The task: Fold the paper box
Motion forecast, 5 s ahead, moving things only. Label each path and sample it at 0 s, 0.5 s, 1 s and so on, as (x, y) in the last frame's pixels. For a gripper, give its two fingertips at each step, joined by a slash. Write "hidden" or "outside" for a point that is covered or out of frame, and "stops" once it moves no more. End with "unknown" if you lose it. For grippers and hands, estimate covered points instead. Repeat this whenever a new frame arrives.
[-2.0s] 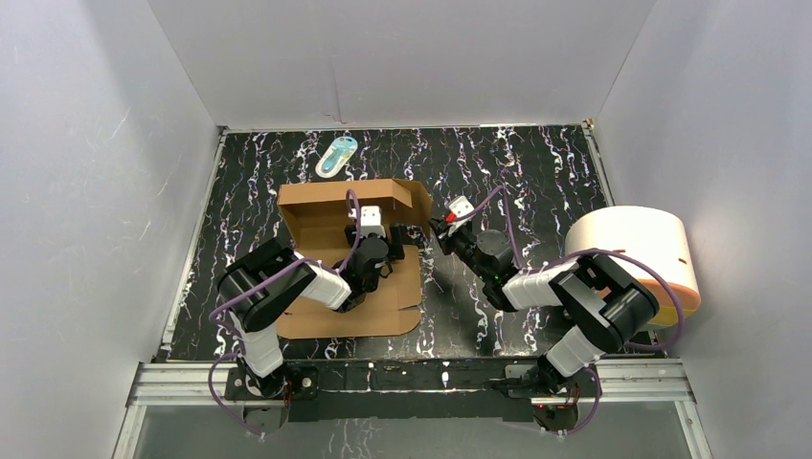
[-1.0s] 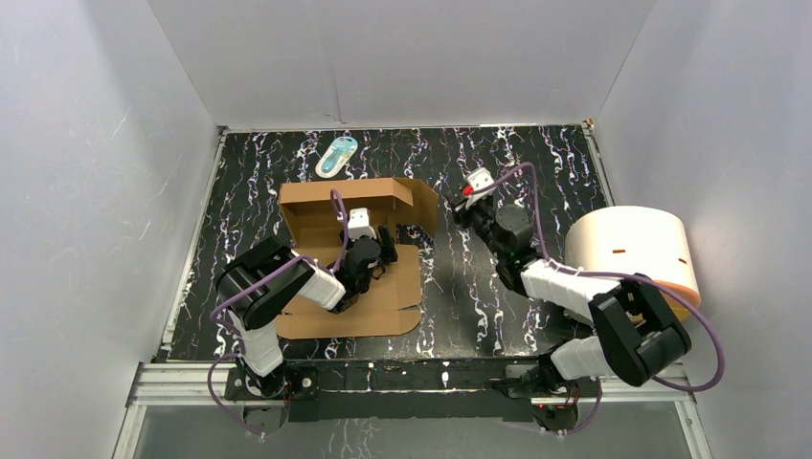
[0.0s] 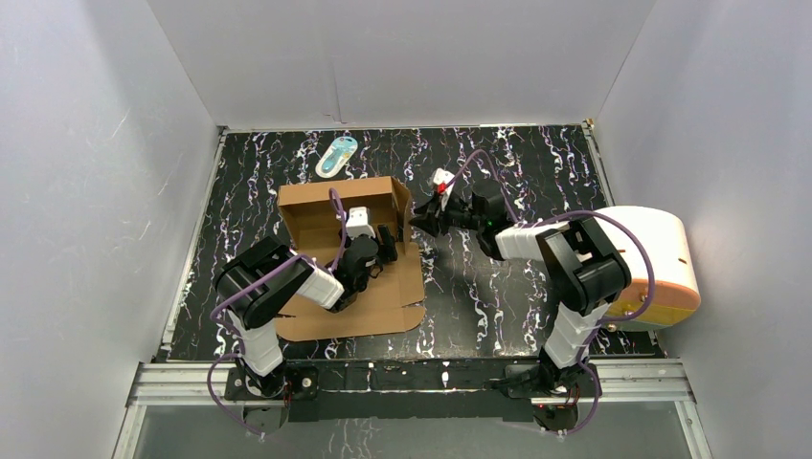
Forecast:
brown cardboard box: (349, 257) (349, 257) (348, 257) (345, 257) (344, 258) (344, 259) (344, 259) (348, 257) (352, 256) (355, 257) (361, 272)
robot's left gripper: (370, 239)/(393, 236) (365, 243)/(391, 242) (352, 229)/(383, 227) (309, 166)/(348, 161) (309, 172)/(344, 175) (322, 174)/(355, 180) (329, 176)/(360, 182) (334, 179)/(363, 185) (344, 189)/(370, 191) stops
robot's right gripper: (409, 220)/(414, 209) (405, 223)/(409, 212) (400, 220)/(404, 210) (398, 222)/(402, 211) (396, 221)/(400, 210) (392, 220)/(396, 208) (385, 215)/(390, 204) (380, 208)/(385, 198) (380, 200)/(384, 194) (381, 197)/(384, 192) (391, 213)/(393, 210)

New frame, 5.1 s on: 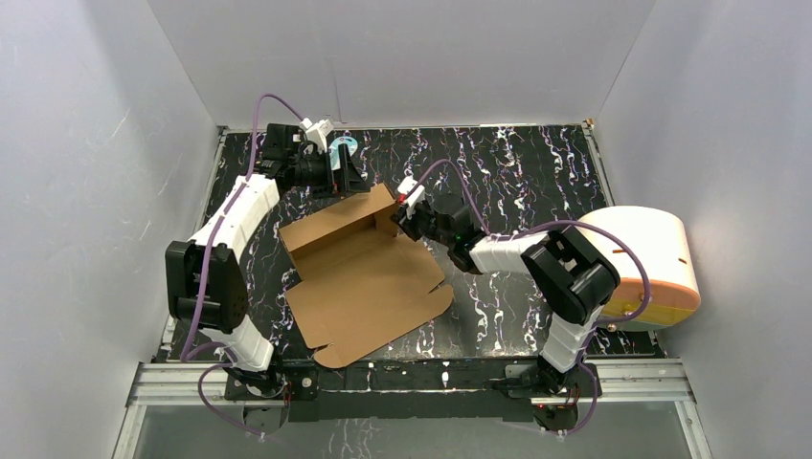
brown cardboard box: (362, 274) (362, 272) (365, 271) (368, 270) (373, 268) (379, 265) (385, 262) (395, 263) (398, 264) stops
robot's left gripper: (346, 193)/(369, 188) (353, 203)/(373, 194) (355, 204)/(374, 195) (356, 204)/(374, 195) (356, 203)/(374, 195) (358, 202)/(375, 193) (362, 201)/(379, 193) (367, 207)/(383, 198) stops
robot's right gripper: (391, 217)/(394, 214) (386, 216)/(391, 209) (379, 211)/(386, 202) (376, 209)/(382, 200) (378, 202)/(380, 199) (389, 198)/(390, 197) (397, 194)/(398, 194) (392, 194)/(399, 191) (409, 204)/(418, 193) (407, 204)/(411, 189) (396, 199)/(398, 193)

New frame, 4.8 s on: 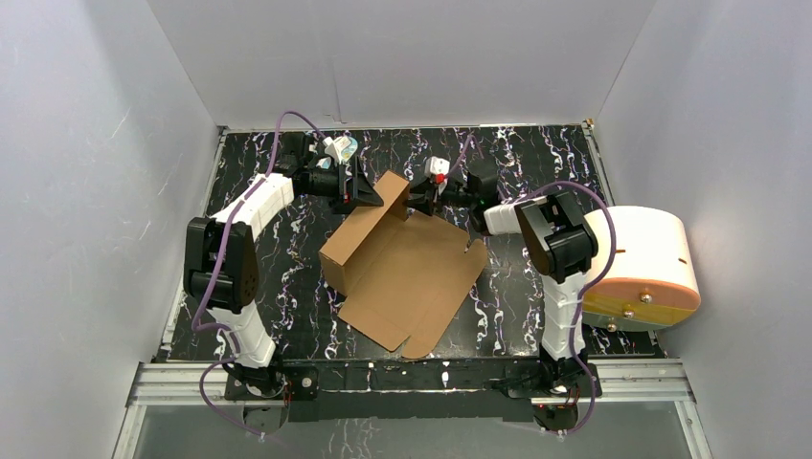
brown cardboard box: (400, 264) (405, 257) (401, 257) (400, 257) (400, 257) (400, 255) (398, 252) (379, 244) (367, 242) stops
robot's left gripper: (367, 212)/(384, 203) (365, 211)/(382, 202) (361, 208)/(380, 200) (332, 185)/(362, 181) (342, 189)/(380, 199) (354, 196)/(377, 211) (357, 198)/(363, 202) (320, 197)/(324, 198) (309, 237)/(314, 236) (322, 247)/(333, 241) (278, 221)/(313, 210)
robot's right gripper: (402, 202)/(404, 190) (389, 192)/(389, 191) (390, 191)/(395, 187) (399, 189)/(422, 172) (433, 190)/(467, 174) (456, 211)/(492, 200) (463, 209)/(500, 199) (467, 210)/(505, 199) (463, 194)/(501, 179) (441, 194)/(475, 175) (400, 199)/(428, 175)

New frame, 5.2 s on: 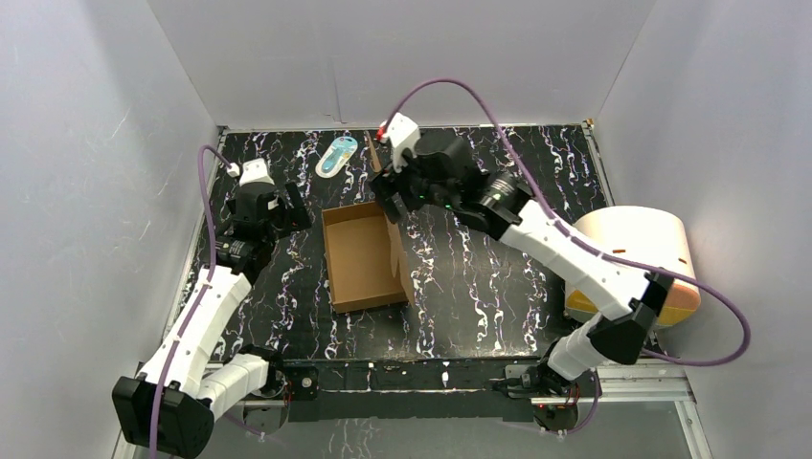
brown cardboard box: (369, 241) (369, 241) (378, 243) (394, 225) (394, 227) (393, 225) stops
robot's left gripper: (264, 221)/(301, 210) (256, 225)/(294, 214) (262, 223)/(300, 213) (263, 210)/(303, 206) (269, 199)/(309, 200) (281, 184)/(320, 190) (294, 173)/(329, 182) (316, 177)/(324, 180) (320, 178)/(321, 178) (332, 173)/(335, 173) (311, 171)/(332, 169)
robot's right gripper: (376, 200)/(405, 174) (369, 198)/(384, 183) (374, 193)/(374, 193) (394, 168)/(394, 168) (385, 171)/(385, 164) (424, 169)/(434, 140) (454, 167)/(467, 149) (453, 163)/(456, 159) (447, 161)/(447, 161) (450, 150)/(450, 150) (453, 158)/(473, 150)

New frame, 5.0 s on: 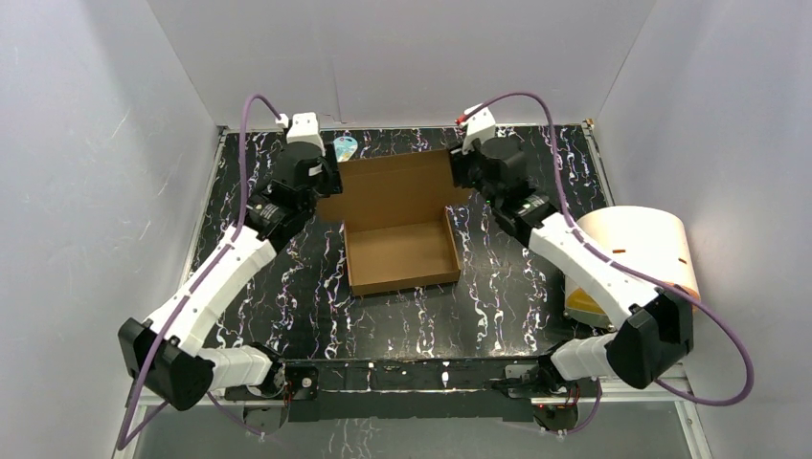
robot's left gripper: (314, 171)/(333, 169) (284, 181)/(314, 184) (297, 192)/(324, 197) (307, 194)/(329, 200) (316, 193)/(330, 198) (320, 197)/(328, 199) (324, 197)/(332, 196) (327, 196)/(335, 193) (330, 196)/(345, 189) (328, 197)/(351, 183) (309, 199)/(339, 194)
robot's right gripper: (451, 159)/(469, 152) (453, 184)/(476, 160) (463, 186)/(481, 161) (458, 196)/(471, 174) (456, 191)/(462, 179) (459, 181)/(459, 181) (444, 178)/(444, 178) (442, 181)/(442, 181) (443, 185)/(444, 185) (445, 186)/(450, 186) (453, 187)/(461, 184)

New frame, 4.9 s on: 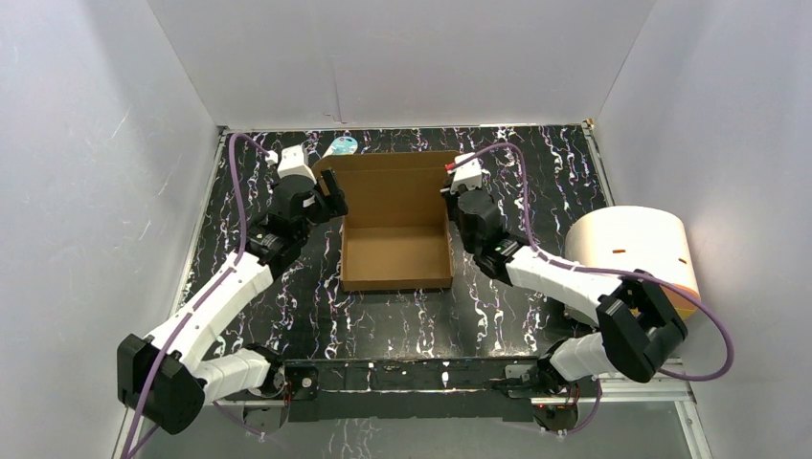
brown cardboard box: (392, 219) (392, 223) (392, 224) (393, 220) (398, 210) (401, 200) (403, 197) (403, 197) (404, 203) stops
robot's left gripper: (311, 199)/(341, 192) (292, 192)/(321, 193) (309, 186)/(326, 190) (317, 188)/(322, 190) (334, 180)/(336, 180) (343, 169)/(346, 168) (350, 167)/(354, 164) (356, 169)/(361, 165) (352, 190)/(361, 184) (335, 213)/(355, 202) (310, 210)/(340, 200)
robot's right gripper: (452, 187)/(460, 185) (453, 191)/(459, 187) (451, 193)/(453, 192) (452, 188)/(452, 188) (455, 177)/(455, 177) (457, 169)/(457, 169) (460, 169)/(460, 169) (461, 169)/(461, 169) (458, 181)/(460, 181) (450, 194)/(466, 193) (453, 202)/(484, 195)

